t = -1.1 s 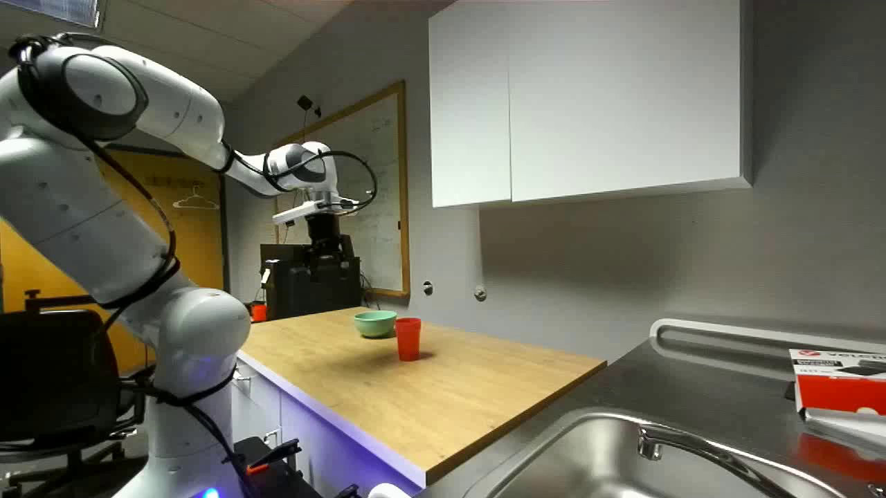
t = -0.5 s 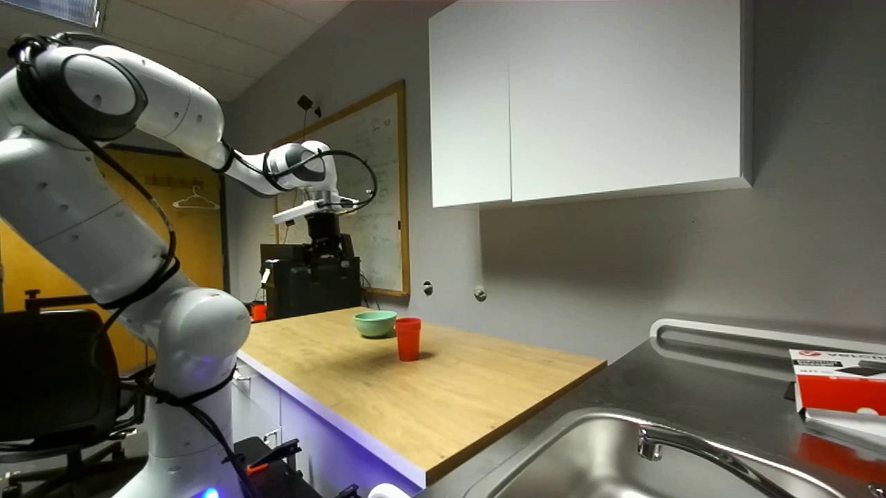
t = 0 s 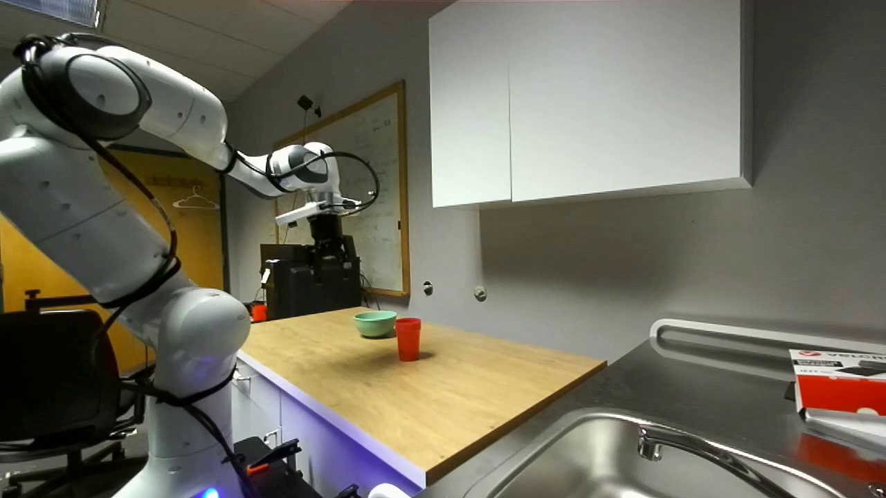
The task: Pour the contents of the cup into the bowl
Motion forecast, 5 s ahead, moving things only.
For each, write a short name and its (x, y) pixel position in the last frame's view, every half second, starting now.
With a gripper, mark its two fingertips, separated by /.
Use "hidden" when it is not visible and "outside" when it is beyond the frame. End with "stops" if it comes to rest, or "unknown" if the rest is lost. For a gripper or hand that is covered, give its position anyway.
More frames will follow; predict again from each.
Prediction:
red plastic cup: (408, 339) (408, 339) (408, 339) (408, 339) (408, 339) (412, 339) (418, 336) (412, 321) (399, 302) (384, 298) (371, 293)
gripper: (346, 277)/(321, 282) (371, 287)/(347, 290) (400, 295)/(379, 295) (418, 309)/(397, 307) (425, 325)/(405, 321) (433, 341)/(418, 336) (429, 340)/(425, 338) (421, 312)/(420, 312) (403, 290)/(402, 290) (389, 288)/(388, 289) (376, 280)/(375, 281)

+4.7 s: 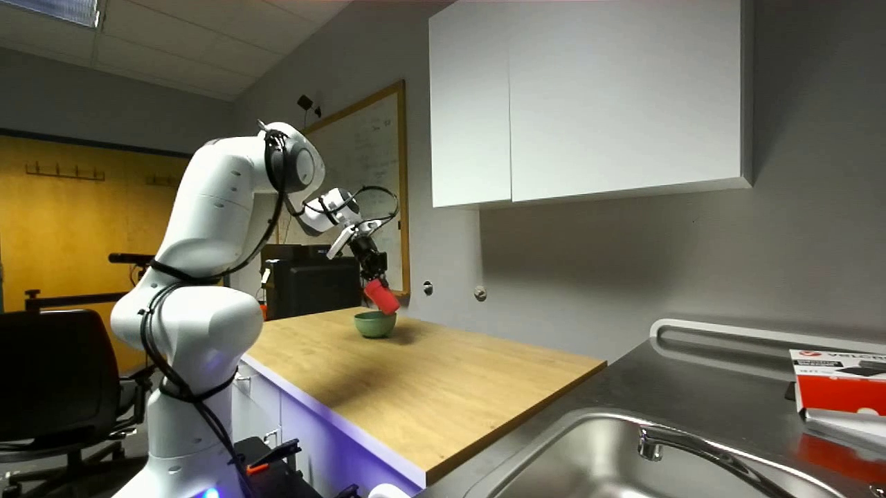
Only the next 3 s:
red plastic cup: (382, 296) (365, 292) (363, 292) (377, 276) (388, 274) (398, 273) (397, 267)
gripper: (386, 285)/(385, 286) (368, 280)/(367, 281) (361, 280)/(361, 281) (371, 265)/(371, 266) (387, 262)/(388, 263) (392, 261)/(392, 263) (388, 255)/(388, 256)

